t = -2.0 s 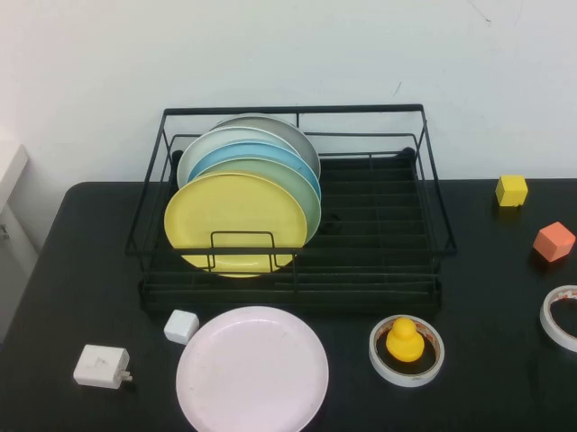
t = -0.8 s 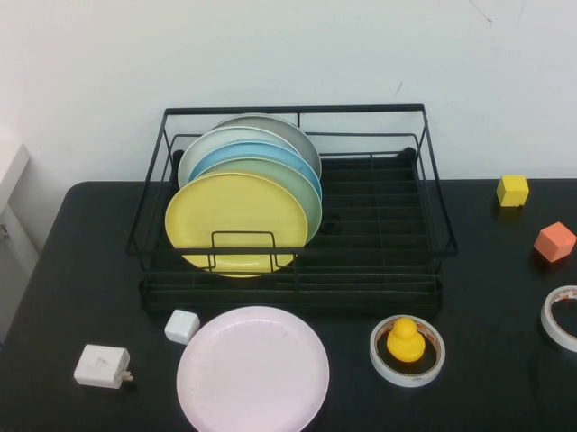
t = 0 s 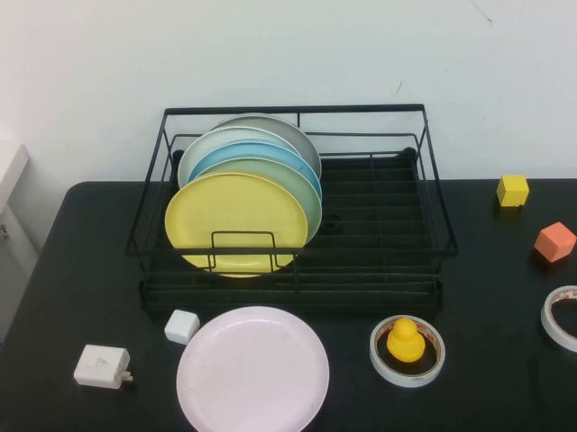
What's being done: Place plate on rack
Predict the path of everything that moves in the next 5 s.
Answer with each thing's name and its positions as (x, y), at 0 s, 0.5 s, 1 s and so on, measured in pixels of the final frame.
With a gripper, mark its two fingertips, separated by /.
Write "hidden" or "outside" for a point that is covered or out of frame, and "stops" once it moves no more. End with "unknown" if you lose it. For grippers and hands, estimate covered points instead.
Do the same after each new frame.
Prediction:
pink plate: (252, 374) (252, 374) (252, 374) (252, 374) (252, 374) (252, 374) (252, 374) (252, 374) (250, 374) (260, 418) (261, 396)
robot's left gripper: outside outside outside outside (79, 386)/(79, 386) (82, 402)/(82, 402) (80, 392)/(80, 392) (86, 397)/(86, 397) (90, 393)/(90, 393) (93, 392)/(94, 392) (121, 381)/(129, 375)
robot's right gripper: outside outside outside outside (572, 393)/(572, 393) (354, 349)/(354, 349) (313, 341)/(319, 338) (310, 382)/(335, 375) (314, 380)/(324, 379) (320, 387)/(321, 387) (319, 350)/(320, 350)

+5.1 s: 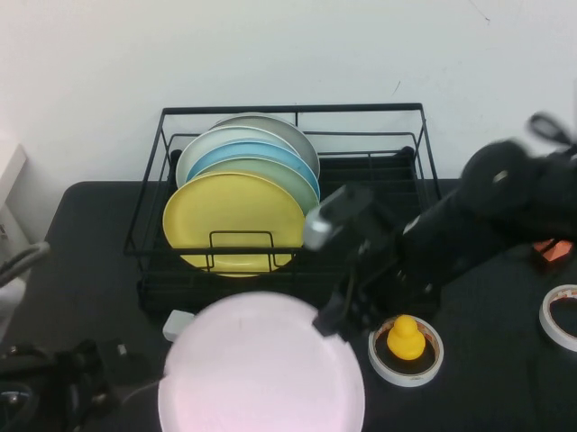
pink plate: (261, 391) (231, 350) (209, 295) (189, 238) (169, 181) (223, 176) (229, 222) (234, 236) (236, 238) stops
robot's left gripper: (133, 381)/(155, 363) (158, 345)/(182, 330) (163, 330)/(173, 331) (161, 303)/(171, 312) (111, 151)/(122, 162) (185, 143)/(191, 155) (207, 191)/(211, 202) (215, 194)/(219, 215) (206, 165)/(216, 194) (139, 49)/(139, 50) (78, 253)/(78, 253)
robot's right gripper: (320, 328)/(321, 327) (305, 280)/(306, 279) (298, 282)/(299, 280) (303, 208)/(314, 189) (496, 178)/(496, 177) outside outside outside outside outside outside

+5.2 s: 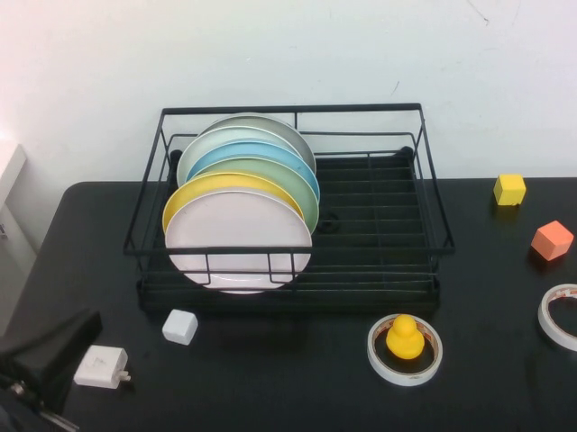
robot's left gripper: (87, 315)/(87, 315) (99, 338)/(99, 338) (1, 389)/(2, 389) outside outside outside stops

